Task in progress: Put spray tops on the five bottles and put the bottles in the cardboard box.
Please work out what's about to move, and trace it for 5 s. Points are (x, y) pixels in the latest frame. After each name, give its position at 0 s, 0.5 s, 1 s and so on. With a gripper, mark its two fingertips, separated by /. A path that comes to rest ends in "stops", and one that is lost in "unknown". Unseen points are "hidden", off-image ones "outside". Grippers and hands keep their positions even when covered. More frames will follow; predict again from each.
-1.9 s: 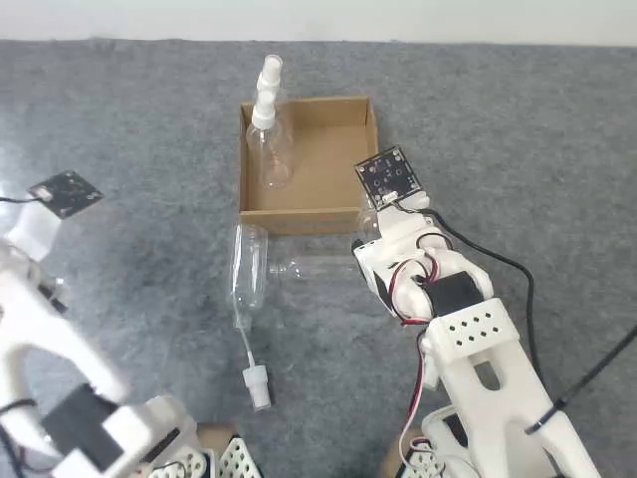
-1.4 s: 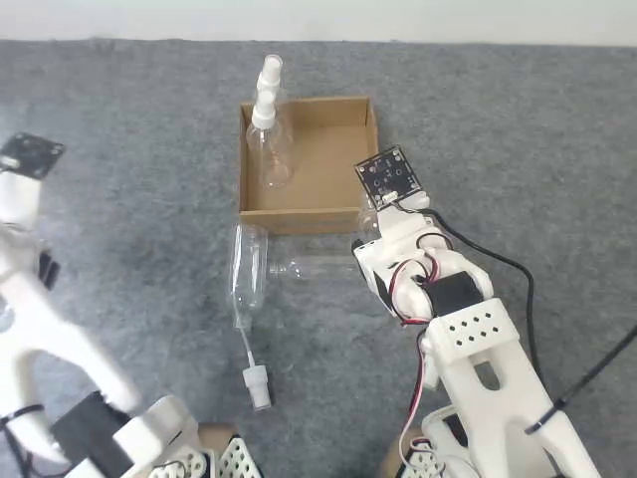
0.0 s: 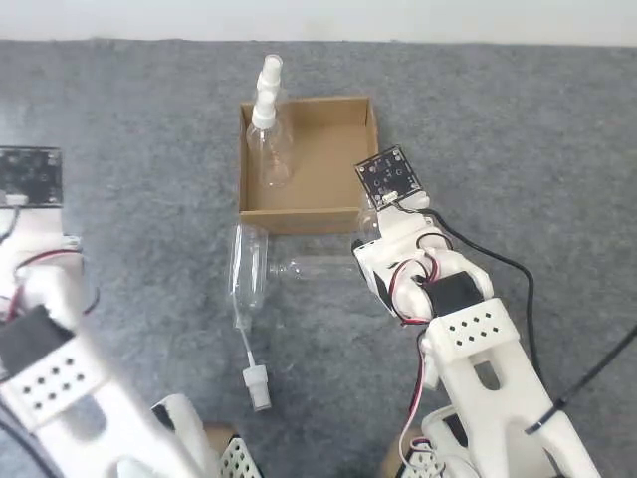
clear plastic bottle: (376, 230) (376, 230) (376, 230) (363, 225) (332, 225) (314, 229) (305, 240) (290, 252) (277, 260) stops
white spray top with tube: hidden hidden (77, 218) (87, 191) (99, 172) (113, 155) (125, 144) (143, 144) (153, 145) (173, 151) (204, 163)
left gripper: (42, 237)/(62, 236) (66, 218)/(88, 214) (62, 211)/(91, 193) (71, 188)/(98, 165) (82, 170)/(111, 144) (96, 152)/(126, 126) (106, 141)/(138, 115) (124, 139)/(157, 114) (135, 139)/(168, 115) (155, 143)/(188, 122) (185, 152)/(219, 137)
right gripper: (354, 241)/(392, 225) (354, 241)/(392, 225) (354, 241)/(392, 225) (342, 232)/(380, 217) (310, 235)/(348, 216) (290, 240)/(330, 218) (279, 250)/(320, 223) (264, 262)/(304, 230) (252, 273)/(290, 239) (248, 278)/(283, 241) (247, 278)/(282, 239)

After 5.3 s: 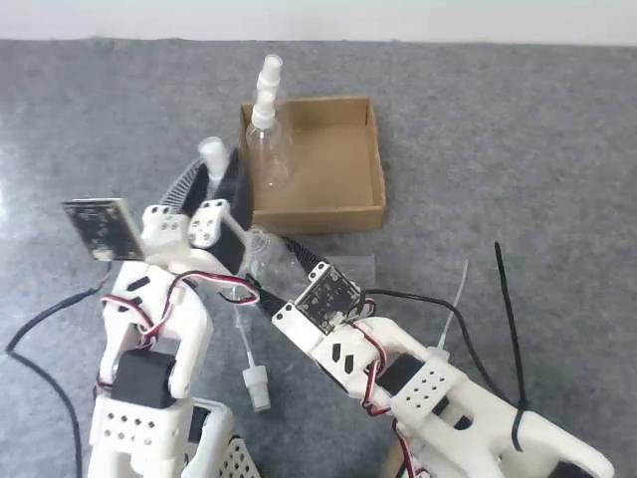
clear plastic bottle: (276, 263) (283, 257) (290, 253) (291, 251) (292, 249) (292, 249) (292, 249) (290, 251) (280, 259) (278, 262) (284, 259)
white spray top with tube: (221, 171) (233, 177) (244, 184) (255, 198) (267, 211) (267, 211) (267, 211) (264, 213) (260, 222) (272, 230) (278, 231)
left gripper: (203, 159)/(237, 146) (215, 162)/(250, 154) (227, 165)/(263, 161) (235, 171)/(281, 172) (244, 176)/(299, 183) (191, 164)/(248, 159) (136, 169)/(191, 152) (150, 183)/(201, 166) (181, 188)/(230, 176) (206, 190)/(256, 185) (179, 196)/(228, 187)
right gripper: (247, 276)/(284, 237) (255, 269)/(290, 230) (261, 262)/(296, 223) (261, 257)/(297, 220) (261, 253)/(299, 216) (260, 252)/(298, 216) (260, 251)/(298, 217) (258, 253)/(297, 219) (248, 263)/(286, 227) (248, 266)/(288, 231) (255, 263)/(294, 228)

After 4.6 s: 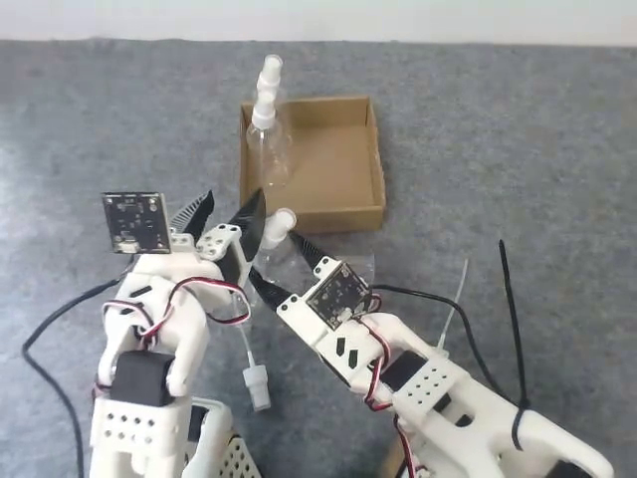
clear plastic bottle: (279, 262) (285, 259) (292, 256) (294, 255) (302, 249) (309, 243) (312, 236) (310, 219) (307, 194) (292, 181) (275, 170)
white spray top with tube: (275, 232) (278, 230) (282, 228) (283, 228) (295, 218) (306, 211) (310, 203) (310, 184) (310, 157) (293, 144) (271, 136)
left gripper: (211, 190)/(261, 187) (171, 197)/(220, 187) (131, 204)/(178, 187) (98, 229)/(142, 206) (99, 237)/(141, 214) (102, 239)/(145, 217) stops
right gripper: (249, 267)/(289, 231) (257, 261)/(296, 227) (264, 256)/(303, 224) (265, 255)/(305, 223) (274, 247)/(315, 216) (282, 239)/(325, 211) (285, 232)/(329, 204) (282, 214)/(329, 185) (275, 188)/(328, 156) (261, 175)/(312, 145) (246, 165)/(292, 137)

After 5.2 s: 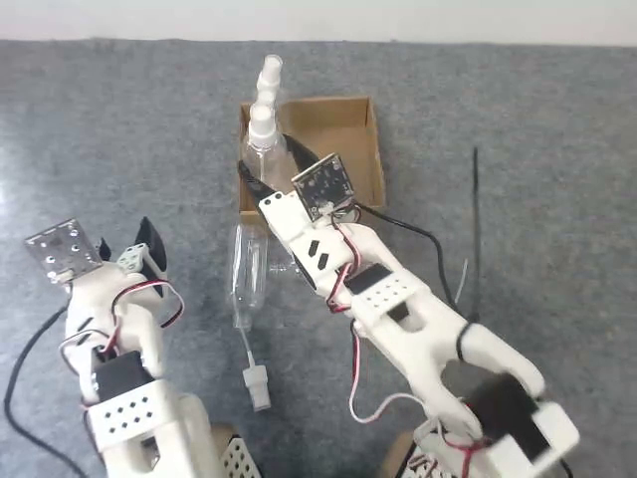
clear plastic bottle: (268, 166) (270, 173) (273, 179) (275, 185) (276, 188) (277, 191) (272, 193) stops
white spray top with tube: (263, 132) (265, 140) (268, 147) (270, 153) (271, 157) (272, 162) (266, 165) stops
right gripper: (240, 161)/(284, 134) (243, 167)/(285, 142) (246, 172)/(287, 149) (249, 177)/(289, 155) (251, 183)/(290, 160) (253, 188)/(291, 165) (249, 192)/(285, 168) (246, 193)/(282, 167) (246, 195)/(283, 168) (246, 195)/(290, 167) (245, 197)/(290, 166)

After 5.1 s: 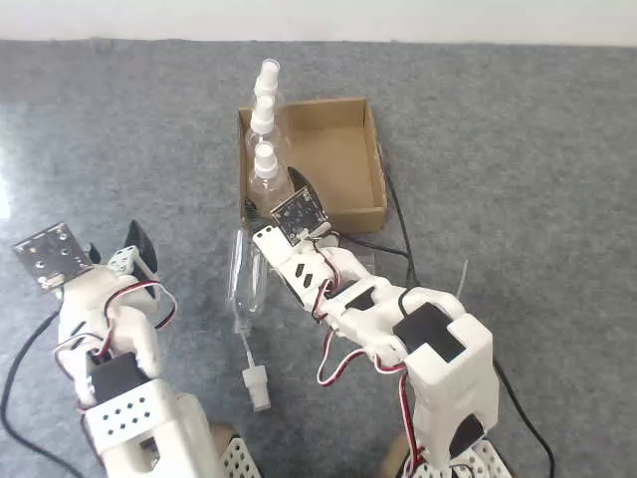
right gripper: (245, 197)/(290, 166) (249, 201)/(293, 171) (255, 205)/(300, 174) (263, 209)/(310, 177) (270, 232)/(316, 199) (275, 264)/(317, 228) (280, 274)/(320, 237) (284, 283)/(320, 244) (290, 291)/(318, 250) (299, 291)/(319, 249) (306, 291)/(319, 249)

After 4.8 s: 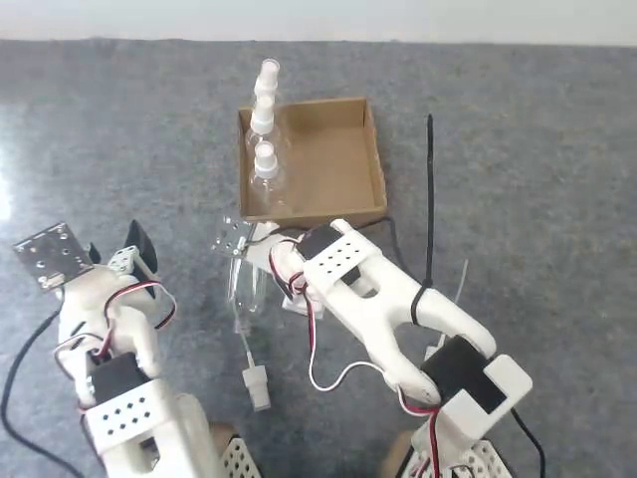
left gripper: (90, 242)/(133, 219) (90, 242)/(133, 219) (90, 242)/(133, 219) (90, 242)/(133, 219) (90, 242)/(133, 219) (90, 242)/(133, 219) (90, 242)/(133, 219) (90, 242)/(133, 219) (90, 241)/(133, 219) (100, 242)/(145, 224) (111, 244)/(159, 230)
right gripper: (304, 291)/(320, 249) (309, 291)/(317, 249) (312, 291)/(315, 249) (308, 290)/(318, 248) (306, 288)/(320, 248) (308, 285)/(318, 251) (310, 283)/(317, 254) (308, 281)/(319, 252) (306, 278)/(323, 249) (335, 257)/(363, 235) (372, 231)/(412, 219)

